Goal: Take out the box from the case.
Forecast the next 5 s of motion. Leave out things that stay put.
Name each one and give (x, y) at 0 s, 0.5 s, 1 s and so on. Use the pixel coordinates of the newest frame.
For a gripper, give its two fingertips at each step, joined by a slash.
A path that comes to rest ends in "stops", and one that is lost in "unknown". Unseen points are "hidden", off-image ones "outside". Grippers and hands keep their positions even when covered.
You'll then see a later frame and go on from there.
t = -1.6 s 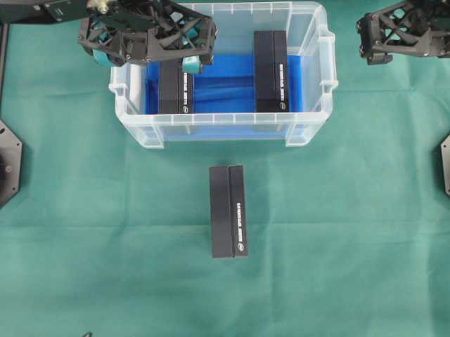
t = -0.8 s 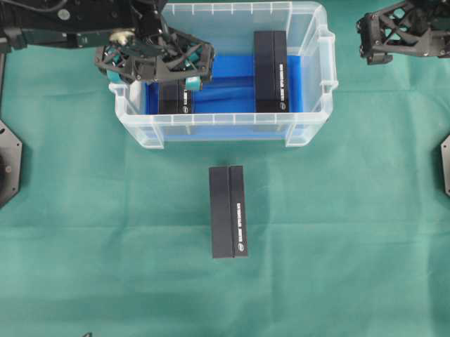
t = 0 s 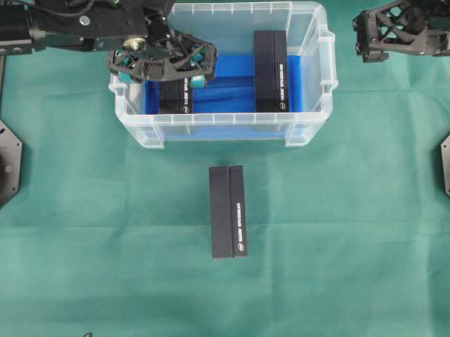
black box: (176, 76) (175, 76) (174, 76) (174, 76) (167, 69) (159, 59) (150, 46) (148, 43) (148, 42) (148, 42) (149, 49)
robot's left gripper: (157, 71)/(201, 74) (157, 73)/(201, 76) (161, 74)/(191, 76) (160, 76)/(189, 77) (152, 70)/(183, 71) (138, 46)/(173, 46) (126, 23)/(164, 22) (124, 17)/(163, 16) stops

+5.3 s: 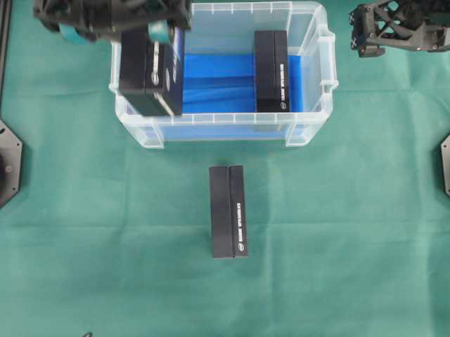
black box: (150, 55) (146, 130) (140, 172) (141, 177) (147, 183) (146, 193) (147, 200) (151, 203) (154, 205) stops
robot's left gripper: (128, 32)/(167, 31) (119, 113)/(159, 113) (113, 164)/(153, 163) (112, 166)/(153, 165) (121, 176)/(158, 174) (125, 187)/(159, 187) (131, 197)/(162, 197) (134, 202)/(167, 203) (127, 209)/(174, 210) (122, 206)/(171, 206) (112, 201)/(163, 200)

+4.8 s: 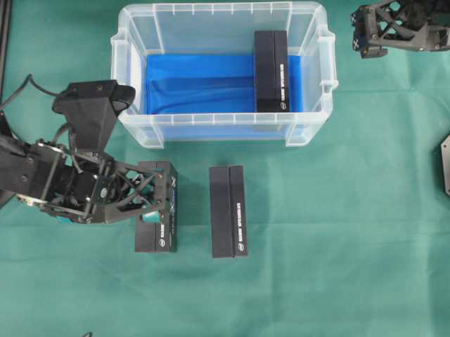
robot's left gripper: (113, 201)/(164, 200) (104, 205)/(156, 206) (36, 197)/(87, 200) (32, 162)/(83, 163) (30, 81)/(80, 80) (29, 49)/(80, 49) (28, 49)/(79, 49) (28, 50)/(79, 49) (29, 51)/(80, 51) (30, 54)/(81, 55) (29, 55)/(80, 57)
robot's right gripper: (352, 38)/(402, 41) (352, 39)/(401, 42) (352, 39)/(402, 42) (353, 39)/(402, 42) (353, 39)/(403, 42) (355, 40)/(405, 43) (355, 41)/(405, 44) (354, 40)/(404, 43) (302, 46)/(353, 45) (250, 54)/(301, 53) (243, 54)/(294, 54)

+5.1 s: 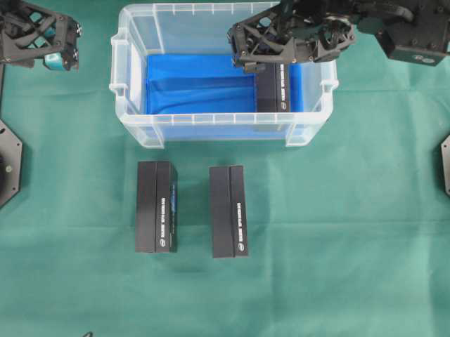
robot's right gripper: (244, 54)/(295, 54) (245, 52)/(296, 52) (245, 52)/(296, 51) (246, 55)/(297, 54) (245, 61)/(295, 59) (245, 65)/(293, 63) (246, 70)/(292, 68) (246, 70)/(292, 67) (253, 67)/(286, 67) (253, 66)/(287, 67) (259, 67)/(293, 67)

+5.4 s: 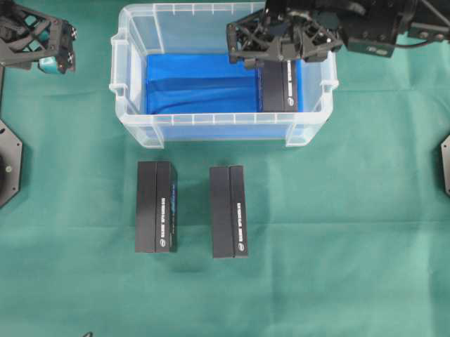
black box: (278, 66) (280, 56) (284, 45) (288, 38) (290, 36) (290, 42) (291, 61) (291, 79) (294, 120) (300, 186) (303, 219)
robot's right gripper: (258, 55)/(295, 55) (260, 38)/(299, 38) (262, 22)/(304, 21) (268, 12)/(312, 11) (268, 11)/(312, 11) (268, 12)/(312, 12) (268, 13)/(312, 12) (262, 42)/(307, 40) (266, 101)/(312, 98) (278, 178)/(326, 177) (283, 197)/(331, 197)

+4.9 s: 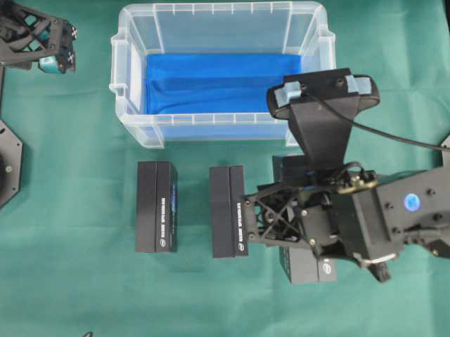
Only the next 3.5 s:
black box: (304, 219) (302, 219) (297, 220) (296, 216) (295, 213) stops
robot's right gripper: (283, 197)/(331, 197) (282, 201)/(325, 200) (282, 201)/(318, 203) (280, 199)/(315, 202) (276, 198)/(323, 201) (274, 195)/(324, 198) (279, 169)/(335, 176) (285, 143)/(346, 147)

